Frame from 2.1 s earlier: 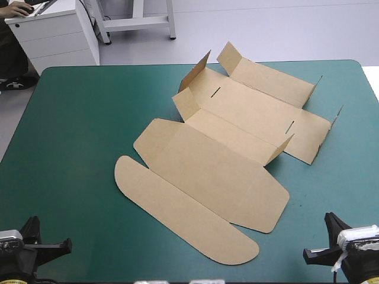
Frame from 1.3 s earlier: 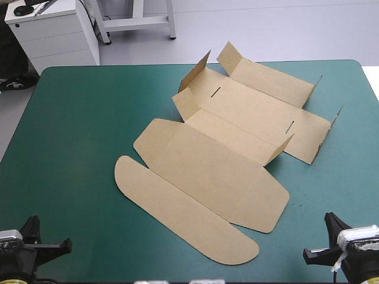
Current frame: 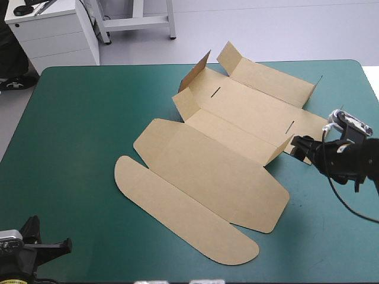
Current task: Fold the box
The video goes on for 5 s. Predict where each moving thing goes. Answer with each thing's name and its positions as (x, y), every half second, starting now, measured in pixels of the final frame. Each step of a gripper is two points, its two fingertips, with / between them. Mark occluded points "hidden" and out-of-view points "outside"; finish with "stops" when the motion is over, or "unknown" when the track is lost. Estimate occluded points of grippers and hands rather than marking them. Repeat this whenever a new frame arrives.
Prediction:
brown cardboard box: (227, 151) (227, 151) (227, 151) (225, 150) (228, 156) (219, 167) (209, 177) (212, 178) (215, 178) stops
left gripper: (32, 217)/(37, 216) (32, 217)/(37, 216) (32, 217)/(37, 216) (32, 217)/(37, 216) (32, 217)/(37, 216) (32, 217)/(37, 216) (32, 217)/(37, 216) (32, 217)/(37, 216) (32, 217)/(37, 216) (22, 219)/(46, 214) (17, 220)/(50, 214)
right gripper: (292, 154)/(297, 156) (281, 148)/(290, 156) (271, 142)/(283, 156) (275, 146)/(278, 148) (273, 124)/(276, 126) (245, 120)/(248, 120) (216, 117)/(218, 114) (218, 113)/(221, 106) (222, 109)/(225, 98) (235, 103)/(240, 93) (256, 116)/(264, 106)

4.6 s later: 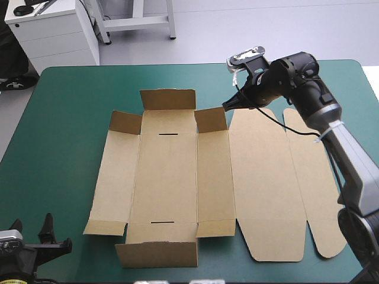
brown cardboard box: (216, 178) (216, 178) (216, 178) (216, 178) (216, 178) (216, 178) (217, 178) (219, 178) (208, 178) (207, 184) (218, 192)
left gripper: (18, 220)/(49, 214) (17, 219)/(51, 213) (24, 201)/(58, 200) (57, 188)/(75, 189) (90, 175)/(92, 179) (100, 183)/(93, 187) (119, 195)/(104, 198) (127, 200)/(114, 202) (109, 186)/(103, 188) (130, 144)/(127, 142) (165, 120)/(164, 114)
right gripper: (239, 102)/(245, 92) (263, 123)/(272, 112) (294, 172)/(302, 168) (303, 196)/(310, 192) (312, 220)/(318, 217) (313, 226)/(319, 223) stops

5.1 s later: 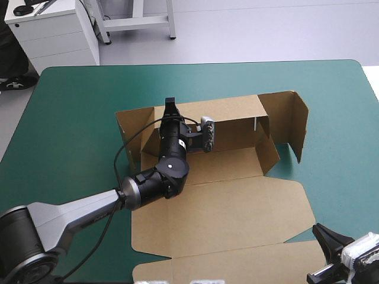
brown cardboard box: (220, 193) (224, 202) (224, 202) (224, 201) (223, 201) (222, 200) stops
left gripper: (171, 117)/(171, 111) (174, 132)/(174, 126) stops
right gripper: (313, 226)/(318, 224) (313, 226)/(318, 224) (312, 227)/(319, 223) (309, 208)/(317, 205) (304, 174)/(312, 172) (300, 141)/(308, 140) (299, 111)/(307, 112) (297, 96)/(304, 97) (292, 107)/(297, 107) (288, 126)/(293, 127) (278, 156)/(280, 159)

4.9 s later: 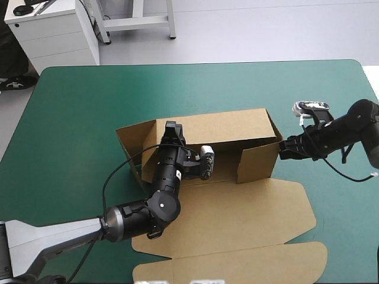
right gripper: (280, 155)/(281, 158) (271, 162)/(273, 166) (267, 163)/(269, 168) (273, 136)/(277, 140) (299, 106)/(304, 108) (292, 104)/(297, 105) (289, 115)/(293, 116) (284, 134)/(288, 137) (279, 153)/(281, 158) (265, 156)/(268, 161) (260, 155)/(263, 160)

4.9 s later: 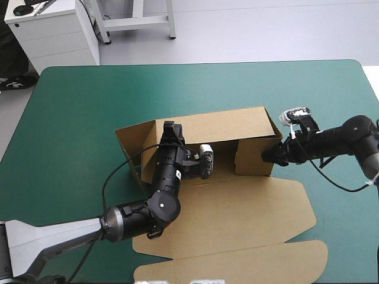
brown cardboard box: (220, 200) (219, 199) (220, 199) (221, 198) (223, 182) (224, 166) (224, 165) (224, 165) (224, 165) (224, 169) (226, 181)
left gripper: (172, 133)/(172, 126) (171, 133)/(171, 125) (174, 137)/(175, 123) (177, 143)/(179, 120) (186, 151)/(189, 129) (196, 160)/(200, 137) (190, 168)/(188, 141) (156, 145)/(142, 116) (100, 120)/(91, 125) (59, 122)/(63, 133) (58, 126)/(65, 136)
right gripper: (262, 155)/(264, 160) (251, 156)/(258, 155) (255, 147)/(264, 145) (260, 138)/(271, 136) (261, 125)/(270, 123) (263, 111)/(269, 109) (263, 111)/(269, 109) (263, 110)/(269, 109) (263, 110)/(269, 108) (263, 112)/(269, 110) (264, 118)/(270, 117)

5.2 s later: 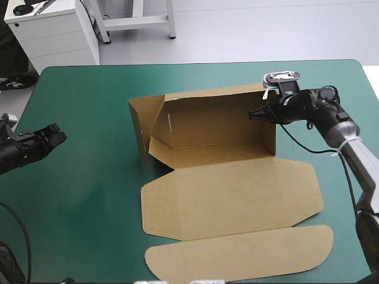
brown cardboard box: (226, 185) (224, 192) (221, 198) (220, 201) (220, 201) (220, 201) (220, 201) (220, 201) (220, 201) (212, 182) (204, 162)
left gripper: (58, 127)/(66, 137) (60, 127)/(69, 137) (63, 127)/(71, 137) (64, 127)/(72, 137) (63, 127)/(71, 137) (63, 127)/(70, 137) (62, 127)/(69, 137) (62, 127)/(68, 137) (62, 127)/(67, 137) (63, 130)/(67, 140) (65, 134)/(67, 143)
right gripper: (265, 120)/(271, 120) (260, 127)/(266, 127) (255, 135)/(261, 135) (254, 136)/(260, 135) (256, 130)/(263, 130) (257, 125)/(266, 125) (257, 131)/(265, 131) (256, 141)/(262, 140) (255, 150)/(259, 149) (262, 131)/(267, 130) (269, 111)/(275, 111)

